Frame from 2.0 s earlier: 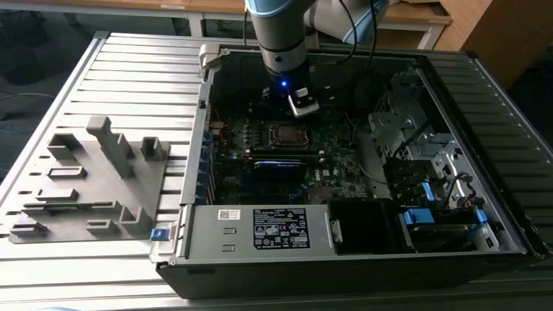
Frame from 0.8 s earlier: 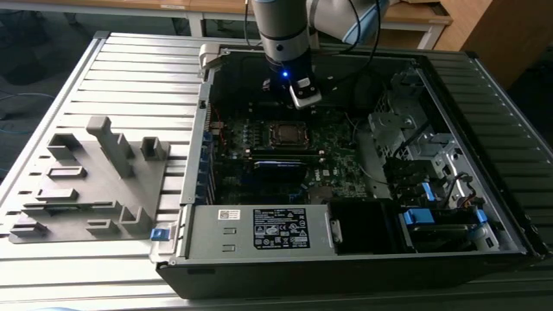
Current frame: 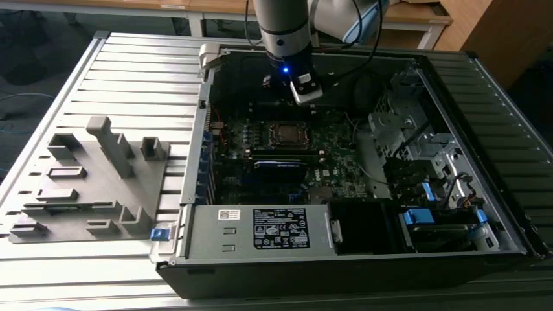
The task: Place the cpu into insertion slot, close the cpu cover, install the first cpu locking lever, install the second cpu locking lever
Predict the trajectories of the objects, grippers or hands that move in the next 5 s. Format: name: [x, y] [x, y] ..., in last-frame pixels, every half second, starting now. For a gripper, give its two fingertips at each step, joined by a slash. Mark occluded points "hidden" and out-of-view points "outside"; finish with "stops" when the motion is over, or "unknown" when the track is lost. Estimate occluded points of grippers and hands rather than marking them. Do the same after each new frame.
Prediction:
gripper: [300, 108]/[300, 108] [298, 110]/[298, 110] [294, 113]/[294, 113] [290, 115]/[290, 115] [290, 115]/[289, 115] [291, 115]/[291, 115] [292, 115]/[292, 115] [292, 116]/[292, 116] [293, 119]/[292, 119] [293, 123]/[293, 123] [293, 124]/[293, 124]

